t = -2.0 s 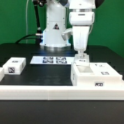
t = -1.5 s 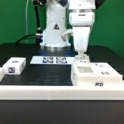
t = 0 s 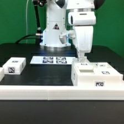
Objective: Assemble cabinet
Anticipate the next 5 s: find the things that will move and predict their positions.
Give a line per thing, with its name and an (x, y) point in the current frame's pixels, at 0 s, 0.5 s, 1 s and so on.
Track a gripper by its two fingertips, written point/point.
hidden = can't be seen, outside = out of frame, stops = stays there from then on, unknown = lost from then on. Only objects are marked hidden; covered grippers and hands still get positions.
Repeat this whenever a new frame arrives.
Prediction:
white cabinet door: (83, 63) (83, 63) (84, 65) (86, 67) (87, 68) stops
gripper: (80, 61)/(80, 61) (81, 62)/(80, 62) (82, 63)/(81, 62) (84, 67)/(84, 66) (84, 67)/(84, 66) (86, 69)/(82, 64) (86, 70)/(81, 63) (79, 55)/(82, 52) (77, 55)/(85, 52) (71, 56)/(92, 53) (74, 57)/(98, 55)

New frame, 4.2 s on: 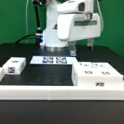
white cabinet door: (86, 69) (86, 69) (86, 69) (86, 69) (86, 69) (86, 69) (86, 69) (86, 69) (86, 69) (85, 69) (83, 68)
white cabinet body: (96, 74) (96, 74) (96, 74) (96, 74) (96, 74) (96, 74) (96, 74) (96, 74) (96, 75) (95, 74) (93, 74)
gripper: (75, 55)/(88, 52) (73, 57)/(95, 54) (78, 57)/(101, 55) (78, 63)/(102, 62) (76, 64)/(99, 63) (81, 71)/(104, 70) (77, 74)/(99, 73) (76, 74)/(99, 73) (71, 76)/(94, 75) (79, 76)/(92, 75) (85, 75)/(86, 75)

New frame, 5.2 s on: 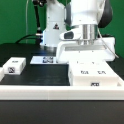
white cabinet door: (83, 68) (82, 65) (82, 63) (82, 63) (83, 62) (84, 60) (85, 61) (85, 61) (86, 61) (86, 62) (87, 65)
white cabinet body: (92, 74) (92, 71) (91, 69) (91, 69) (92, 67) (93, 64) (93, 64) (94, 64) (95, 63) (95, 63) (95, 64)
gripper: (85, 75)/(86, 75) (85, 70)/(85, 70) (84, 64)/(85, 64) (85, 63)/(85, 63) (88, 50)/(88, 50) (88, 50)/(88, 50) (90, 45)/(90, 45) (90, 46)/(90, 46) (92, 42)/(92, 42) (91, 43)/(91, 43) (94, 39)/(94, 39)

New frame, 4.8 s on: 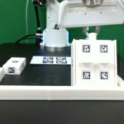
white cabinet door: (86, 63) (87, 69) stops
white cabinet body: (94, 64) (96, 66) stops
gripper: (91, 41)/(91, 41) (94, 40)/(95, 40) (86, 40)/(103, 39) (82, 41)/(107, 39) (77, 44)/(101, 42) (72, 45)/(97, 44) (51, 48)/(75, 48) (29, 51)/(52, 51) (17, 50)/(41, 50) (2, 53)/(25, 53) (2, 58)/(25, 59)

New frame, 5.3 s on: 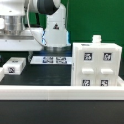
white cabinet top block: (15, 66) (15, 66) (15, 66) (19, 59) (23, 53) (43, 44) (57, 41) (65, 36) (78, 27) (87, 23) (89, 26)
gripper: (2, 62)/(25, 62) (3, 64)/(26, 64) (6, 65)/(23, 65) (7, 65)/(22, 65) (10, 54)/(26, 54) (36, 40)/(52, 39) (50, 39)/(67, 39) (52, 37)/(69, 37) (70, 23)/(89, 23) (78, 21)/(97, 21) (80, 22)/(100, 23)

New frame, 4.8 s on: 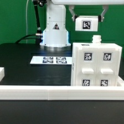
white cabinet door: (87, 69) (87, 69) (87, 69) (87, 69) (87, 69) (87, 69) (87, 69) (88, 70) (90, 70) (92, 70) (93, 70)
white cabinet body: (96, 66) (96, 66) (96, 66) (95, 66) (95, 66) (95, 66) (95, 66) (96, 66) (98, 66) (100, 67) (101, 67)
white cabinet top block: (87, 23) (93, 29) (96, 30) (97, 34) (98, 37) (98, 37) (96, 37) (96, 37) (99, 38) (103, 38) (104, 38)
gripper: (78, 21)/(97, 21) (83, 25)/(103, 26) (83, 27)/(104, 27) (86, 29)/(108, 29) (86, 35)/(107, 35) (85, 34)/(107, 35) (85, 34)/(107, 35) (87, 34)/(107, 36) (92, 33)/(106, 37) (99, 34)/(105, 37) (104, 33)/(103, 36)

